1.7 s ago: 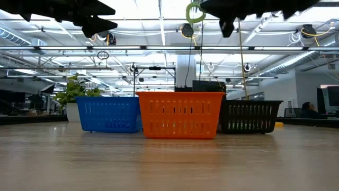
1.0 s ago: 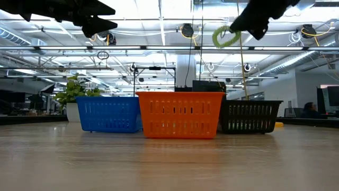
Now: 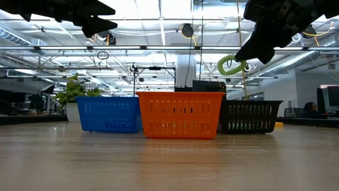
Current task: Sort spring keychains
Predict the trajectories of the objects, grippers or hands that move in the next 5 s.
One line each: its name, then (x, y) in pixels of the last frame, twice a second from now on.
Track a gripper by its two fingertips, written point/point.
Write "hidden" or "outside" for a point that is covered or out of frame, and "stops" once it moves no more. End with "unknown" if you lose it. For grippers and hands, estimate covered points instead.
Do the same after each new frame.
green spring keychain: (232, 65) (231, 84) (230, 88) (229, 89) (229, 89) (232, 97) (235, 112) (237, 125) stops
robot's right gripper: (236, 58)/(236, 58) (234, 76)/(234, 76) (232, 82)/(232, 82) (232, 82)/(232, 82) (231, 81)/(231, 82) (231, 79)/(231, 83) (231, 48)/(227, 58) (315, 31)/(307, 46) outside outside outside

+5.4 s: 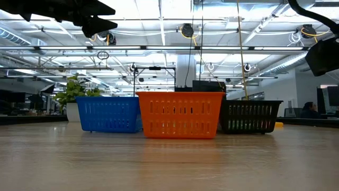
green spring keychain: hidden hidden hidden (318, 100) (279, 82) (253, 89) (242, 91) (239, 99) (240, 110) (242, 121) (242, 124)
robot's right gripper: outside outside outside (303, 96)/(303, 96) (268, 77)/(268, 77) (246, 83)/(246, 83) (237, 86)/(237, 86) (223, 84)/(223, 84) (230, 96)/(230, 96) (229, 95)/(230, 97) (225, 73)/(228, 76)

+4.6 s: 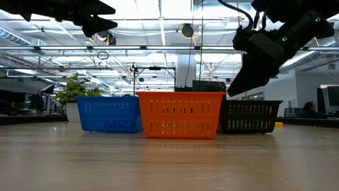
yellow spring keychain: (276, 125) (276, 125) (276, 125) (276, 125) (275, 125) (276, 124) (252, 102) (221, 74) (191, 47) (182, 37) (178, 31)
robot's left gripper: (118, 25)/(116, 12) (118, 25)/(116, 12) (118, 25)/(116, 12) (118, 25)/(116, 12) (118, 25)/(116, 12) (118, 25)/(116, 12) (118, 25)/(116, 12) (118, 22)/(116, 8) (118, 22)/(116, 8) (131, 39)/(129, 25) (158, 39)/(155, 29)
robot's right gripper: (227, 93)/(228, 95) (232, 76)/(235, 78) (267, 104)/(271, 104) (267, 119)/(269, 118) (268, 128)/(271, 127) (272, 130)/(273, 130) (243, 108)/(243, 108) (205, 65)/(205, 65) (186, 34)/(186, 34) (178, 26)/(178, 26) (177, 25)/(177, 25)

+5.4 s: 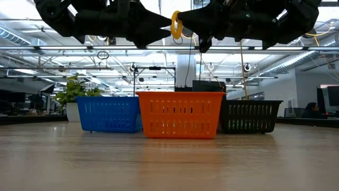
yellow spring keychain: (177, 25) (170, 28) (165, 30) (165, 30) (164, 27) (160, 20) (149, 11) (149, 21) (165, 43) (173, 68) (175, 91)
robot's left gripper: (171, 33)/(170, 22) (170, 35)/(170, 24) (170, 39)/(170, 29) (170, 38)/(170, 28) (170, 30)/(170, 24) (169, 22)/(169, 21) (155, 7)/(155, 7) (150, 25)/(150, 24) (178, 50)/(177, 50) (183, 56)/(181, 53) (179, 40)/(175, 30)
robot's right gripper: (176, 19)/(176, 19) (173, 19)/(173, 19) (158, 30)/(158, 30) (159, 25)/(159, 25) (159, 22)/(159, 22) (159, 21)/(159, 24) (175, 11)/(171, 25) outside outside/(201, 3) stops

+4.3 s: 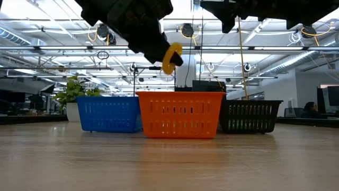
yellow spring keychain: (172, 58) (174, 82) (177, 105) (179, 128) stops
robot's left gripper: (179, 62)/(178, 60) (179, 59)/(178, 51) (163, 2)/outside (136, 1)/outside (132, 5)/outside stops
robot's right gripper: outside/(201, 4) outside/(201, 3) outside (226, 2)/(220, 17) outside/(332, 57) outside outside outside outside outside outside

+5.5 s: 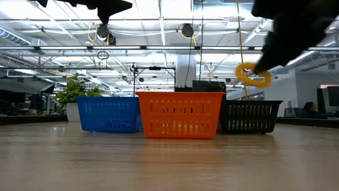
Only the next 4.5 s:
yellow spring keychain: (253, 75) (208, 72) (189, 83) (186, 103) (184, 119) (183, 126) stops
robot's right gripper: (258, 70)/(258, 71) (191, 50)/(191, 51) (188, 63)/(188, 64) (188, 61)/(187, 63) (186, 59)/(186, 65) (221, 11)/(218, 22) (244, 54)/(243, 58) (252, 50)/(248, 55) (254, 48)/(251, 52) (262, 60)/(259, 64)

